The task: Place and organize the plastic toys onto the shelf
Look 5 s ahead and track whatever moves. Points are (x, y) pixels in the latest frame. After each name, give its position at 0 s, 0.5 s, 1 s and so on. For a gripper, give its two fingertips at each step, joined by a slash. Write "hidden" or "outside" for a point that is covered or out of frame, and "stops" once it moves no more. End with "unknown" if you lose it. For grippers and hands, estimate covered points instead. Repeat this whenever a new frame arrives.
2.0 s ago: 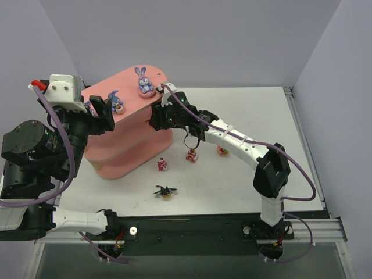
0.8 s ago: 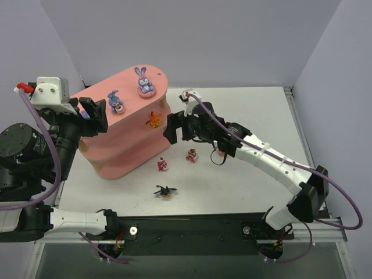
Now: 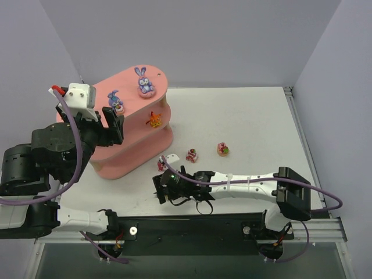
black winged dragon toy: (165, 191) hidden hidden hidden (128, 134) (129, 144) (120, 141) (118, 141) stops
robot's left gripper: (97, 113)/(123, 116) (92, 113)/(118, 116) (87, 113)/(113, 116) (80, 113)/(107, 116) (70, 108)/(97, 110) (64, 105)/(94, 107) (56, 107)/(86, 108) (57, 109)/(87, 110) stops
robot's right gripper: (159, 196)/(173, 190) (159, 196)/(171, 193) (159, 191)/(167, 189) (154, 184)/(163, 182) (129, 139)/(139, 139) (126, 146)/(135, 146) (117, 144)/(126, 144) (114, 142)/(123, 143) stops

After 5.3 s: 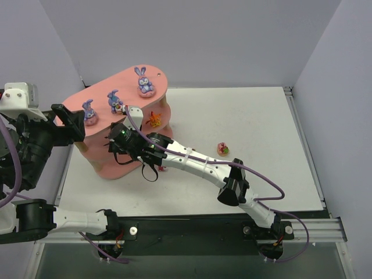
red and white cake slice toy: hidden hidden hidden hidden hidden (192, 155) (192, 155) (191, 155) (183, 148) (170, 142) (166, 143)
robot's left gripper: (56, 111)/(85, 111) (56, 112)/(84, 111) (56, 112)/(84, 111) (56, 112)/(84, 111) (56, 115)/(85, 115) (72, 119)/(100, 123) (74, 109)/(101, 109) (64, 106)/(94, 106) (53, 105)/(83, 104) (54, 105)/(84, 103) (57, 104)/(87, 102)
robot's right gripper: (111, 143)/(121, 143) (110, 143)/(122, 143) (109, 143)/(123, 143) (109, 141)/(126, 140) (144, 155)/(159, 152) (198, 154)/(211, 152) (187, 151)/(198, 152) (190, 152)/(194, 153) (180, 145)/(183, 145) (170, 141)/(173, 140) (166, 142)/(169, 141)

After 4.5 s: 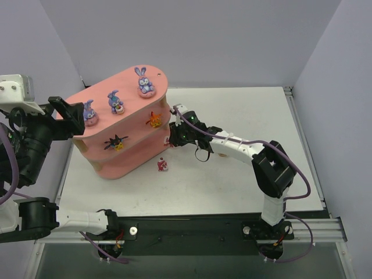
red and white cake slice toy: (169, 141) (166, 144) (162, 142) stops
robot's right gripper: (169, 141)/(172, 140) (166, 143)/(169, 141) (162, 141)/(164, 140) (158, 143)/(164, 139) (159, 143)/(166, 139) (159, 140)/(167, 136) (161, 137)/(169, 133) (161, 133)/(169, 130) (175, 141)/(177, 141) (166, 148)/(166, 148) (163, 148)/(163, 148)

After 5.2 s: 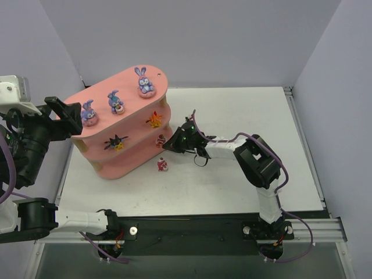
robot's left gripper: (52, 105)/(82, 103) (52, 105)/(81, 103) (52, 105)/(82, 103) (57, 105)/(86, 104) (53, 110)/(83, 109) (61, 118)/(89, 119) (74, 125)/(100, 130) (84, 128)/(109, 134) (79, 130)/(104, 136) (82, 131)/(107, 136) (83, 131)/(108, 137)
robot's right gripper: (163, 147)/(163, 147) (166, 142)/(166, 142) (169, 147)/(169, 147) (169, 163)/(179, 160) (172, 174)/(181, 167) (166, 177)/(174, 169) (162, 179)/(169, 173) (161, 171)/(172, 162) (158, 172)/(166, 162) (158, 168)/(162, 163) (152, 174)/(164, 161)

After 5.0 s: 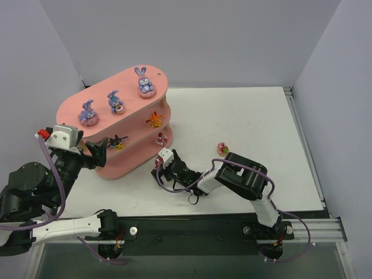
robot's right gripper: (152, 174)/(164, 161) (154, 167)/(161, 161) (154, 166)/(161, 161) (148, 166)/(155, 161) (136, 158)/(143, 152) (135, 160)/(142, 154) (135, 158)/(142, 152) (132, 160)/(144, 150) (138, 165)/(151, 154) (166, 165)/(177, 161) (206, 157)/(220, 161)

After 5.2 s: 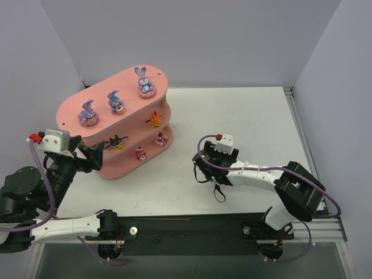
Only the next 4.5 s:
round strawberry tart toy: hidden hidden hidden hidden (196, 156) (146, 174) (127, 171) hidden hidden hidden
robot's left gripper: (81, 136)/(104, 140) (82, 136)/(106, 141) (82, 136)/(106, 141) (82, 136)/(106, 141) (80, 137)/(104, 142) (78, 137)/(102, 142) (73, 137)/(97, 141) stops
robot's right gripper: (212, 152)/(227, 157) (216, 149)/(229, 151) (216, 147)/(228, 148) (219, 146)/(224, 147) (192, 157)/(197, 156) (143, 176)/(148, 173) (122, 174)/(127, 171) (118, 172)/(122, 169) (114, 168)/(119, 166) (111, 168)/(120, 163)

